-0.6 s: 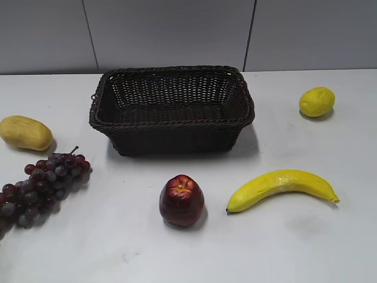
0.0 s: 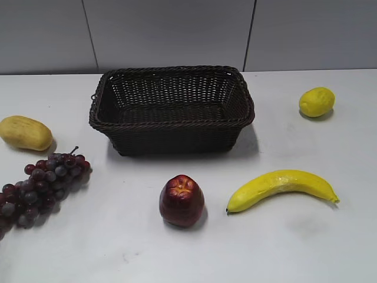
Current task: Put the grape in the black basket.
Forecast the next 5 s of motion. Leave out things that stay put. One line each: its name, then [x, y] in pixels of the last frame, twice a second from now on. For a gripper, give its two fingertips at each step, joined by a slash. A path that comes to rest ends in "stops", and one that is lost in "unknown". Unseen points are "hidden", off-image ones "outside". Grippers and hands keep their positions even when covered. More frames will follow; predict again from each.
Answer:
bunch of dark purple grapes: [41, 188] [41, 188] [41, 188] [41, 186] [39, 182] [37, 175] [27, 79] [50, 17] [98, 26] [127, 66] [156, 105]
robot's left gripper: outside outside outside outside/[30, 185] [42, 179]/[70, 193] [53, 184]/[64, 190] [37, 113]/[50, 118] outside outside [178, 84]/[188, 89] [169, 109]/[191, 120]

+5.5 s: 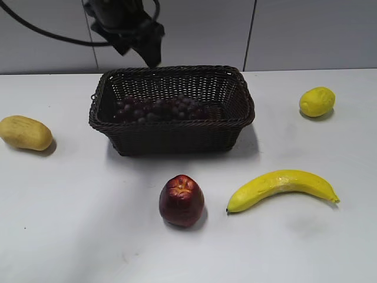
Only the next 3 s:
robot's left gripper: [125, 49]/[151, 61] [17, 5]/[51, 11] outside outside outside outside outside

